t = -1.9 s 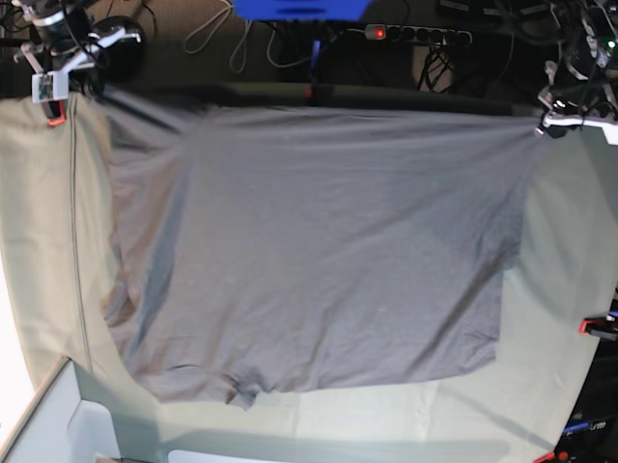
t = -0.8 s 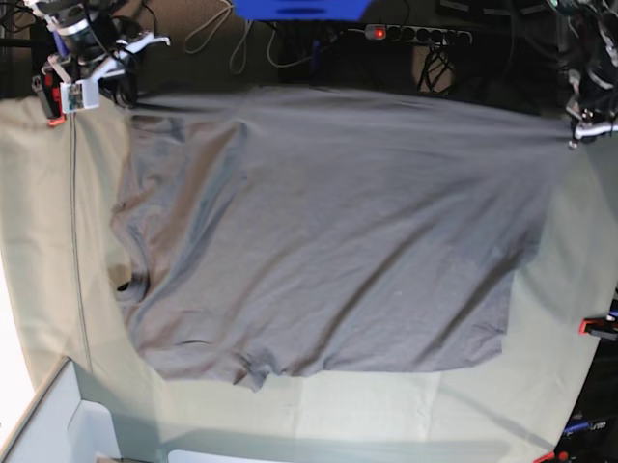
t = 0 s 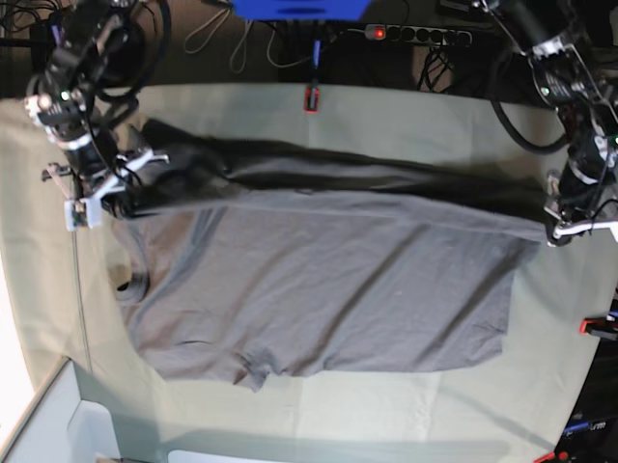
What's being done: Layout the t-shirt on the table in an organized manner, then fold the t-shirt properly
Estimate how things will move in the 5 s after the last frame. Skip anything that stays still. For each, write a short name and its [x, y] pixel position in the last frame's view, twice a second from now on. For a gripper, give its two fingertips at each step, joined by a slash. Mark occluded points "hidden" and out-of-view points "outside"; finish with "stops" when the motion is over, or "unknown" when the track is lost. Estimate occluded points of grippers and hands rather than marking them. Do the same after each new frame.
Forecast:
robot's left gripper: [559, 238]/[558, 239] [563, 245]/[562, 246] [545, 256]/[545, 257] [553, 264]/[553, 265] [546, 272]/[546, 274] [554, 257]/[540, 284] [551, 185]/[536, 210] [539, 205]/[534, 214] [543, 210]/[542, 211] [562, 256]/[561, 257] [554, 207]/[553, 208]
robot's right gripper: [128, 214]/[126, 214] [162, 261]/[159, 261] [192, 281]/[190, 282] [200, 289]/[198, 289] [191, 302]/[189, 303] [187, 302]/[157, 310] [169, 222]/[137, 232] [150, 200]/[121, 206] [132, 185]/[124, 186] [84, 251]/[82, 252] [90, 182]/[88, 182]

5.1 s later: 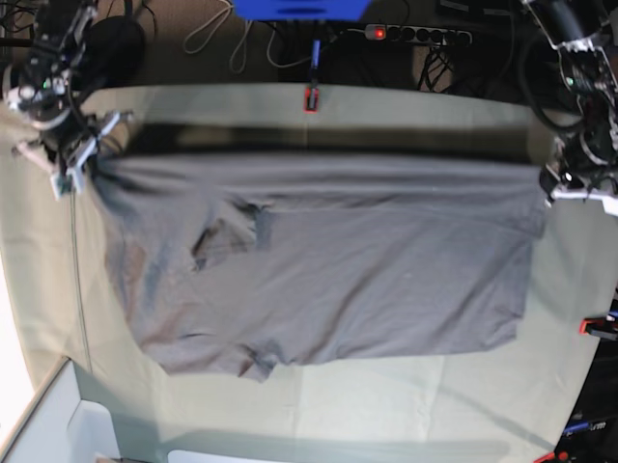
grey t-shirt: [314, 256] [321, 221] [321, 219] stops
robot's left gripper: [551, 188]/[550, 189] [564, 152]/[563, 153] [551, 135]/[541, 151] [573, 163]/[557, 185] [579, 237]/[565, 263] [558, 257]/[537, 276] [547, 267]/[524, 284] [551, 284]/[525, 295] [527, 281]/[503, 287] [518, 284]/[516, 284] [520, 280]/[519, 281]
robot's right gripper: [93, 167]/[90, 168] [112, 116]/[110, 116] [120, 103]/[100, 109] [88, 160]/[61, 164] [137, 288]/[108, 291] [156, 299]/[131, 298] [153, 303]/[128, 300] [161, 292]/[142, 289] [161, 292]/[142, 289] [153, 290]/[151, 289] [142, 279]/[141, 279]

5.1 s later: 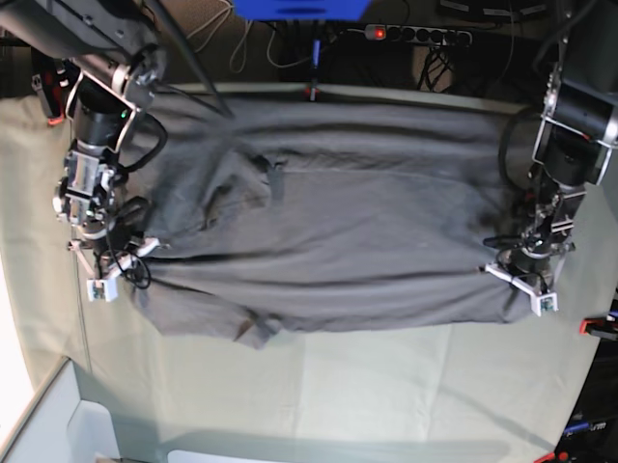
grey t-shirt: [321, 214] [321, 212] [321, 210] [321, 207] [321, 207] [321, 207] [320, 199] [318, 179] stops
robot's left gripper: [518, 284]/[516, 284] [523, 283]/[522, 283] [535, 270]/[534, 270] [536, 282]/[534, 282] [537, 279]/[535, 280] [537, 279]/[535, 280] [536, 275]/[535, 276] [536, 229]/[535, 230] [535, 225]/[534, 225] [541, 211]/[528, 215] [556, 201]/[533, 212]
robot's right gripper: [138, 278]/[137, 278] [133, 274]/[132, 274] [119, 259]/[117, 259] [147, 288]/[122, 289] [153, 285]/[128, 287] [146, 290]/[144, 290] [132, 269]/[130, 270] [132, 186]/[130, 186] [142, 161]/[123, 167] [103, 192]/[74, 196] [144, 245]/[115, 254]

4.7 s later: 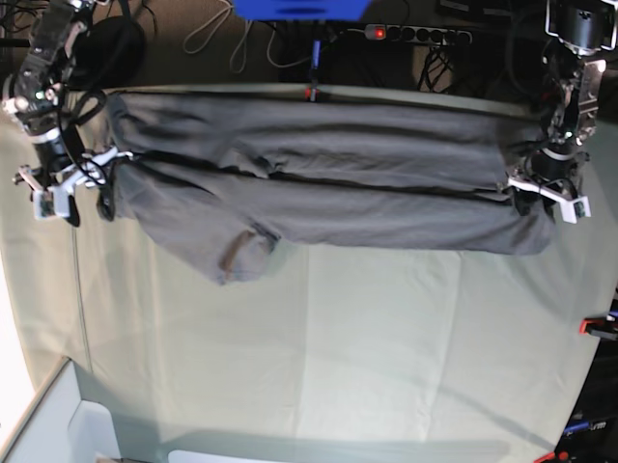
robot's left gripper: [544, 203]/[524, 210] [568, 192]/[538, 209] [575, 251]/[543, 269] [548, 242]/[517, 260] [533, 248]/[529, 251] stops
robot's right gripper: [111, 218]/[81, 223] [158, 251]/[129, 260] [162, 249]/[133, 259] [160, 247]/[131, 257] [177, 253]/[150, 263] [193, 261]/[169, 267] [182, 264]/[181, 265] [194, 220]/[192, 221] [181, 235]/[157, 247] [190, 234]/[163, 245] [181, 226]/[179, 227]

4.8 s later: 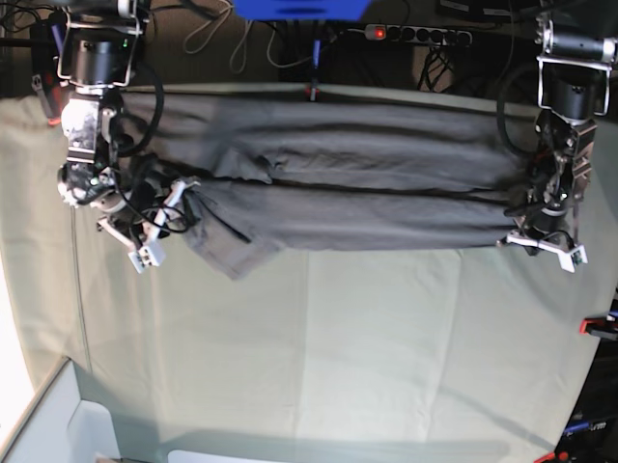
grey t-shirt: [320, 176] [318, 185] [318, 201] [319, 217] [319, 200] [319, 182] [318, 169] [317, 163] [316, 158] [313, 156] [311, 155]
robot's left gripper: [533, 249]/[531, 250] [537, 251]/[535, 252] [539, 299]/[537, 300] [541, 338]/[539, 339] [539, 304]/[537, 305] [554, 251]/[552, 252] [566, 212]/[564, 213] [567, 203]/[565, 204] [564, 183]/[562, 184] [561, 187]/[560, 188] [558, 186]/[556, 187]
robot's right gripper: [191, 222]/[169, 231] [169, 260]/[168, 261] [137, 335]/[135, 336] [124, 358]/[123, 358] [137, 275]/[135, 276] [162, 185]/[161, 186] [166, 147]/[164, 148] [144, 130]/[142, 131] [146, 99]/[144, 100] [148, 80]/[147, 81] [165, 64]/[163, 65]

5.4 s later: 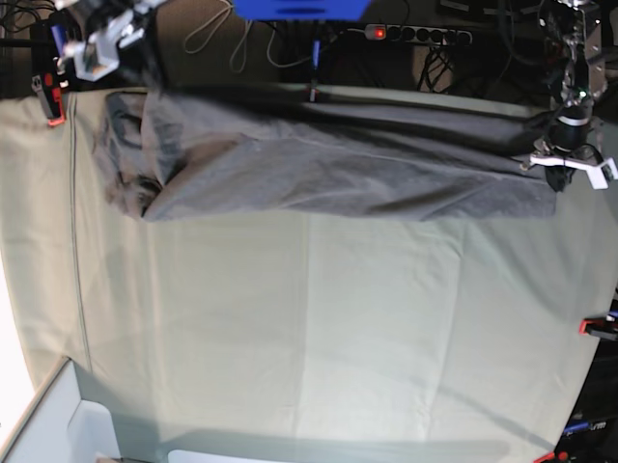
robot's right gripper: [161, 87]/[159, 88] [157, 197]/[155, 198] [148, 197]/[121, 206] [173, 123]/[139, 135] [180, 123]/[147, 134] [153, 114]/[151, 115] [151, 81]/[149, 81] [172, 67]/[170, 68] [129, 101]/[128, 101] [120, 85]/[95, 93] [134, 101]/[105, 107]

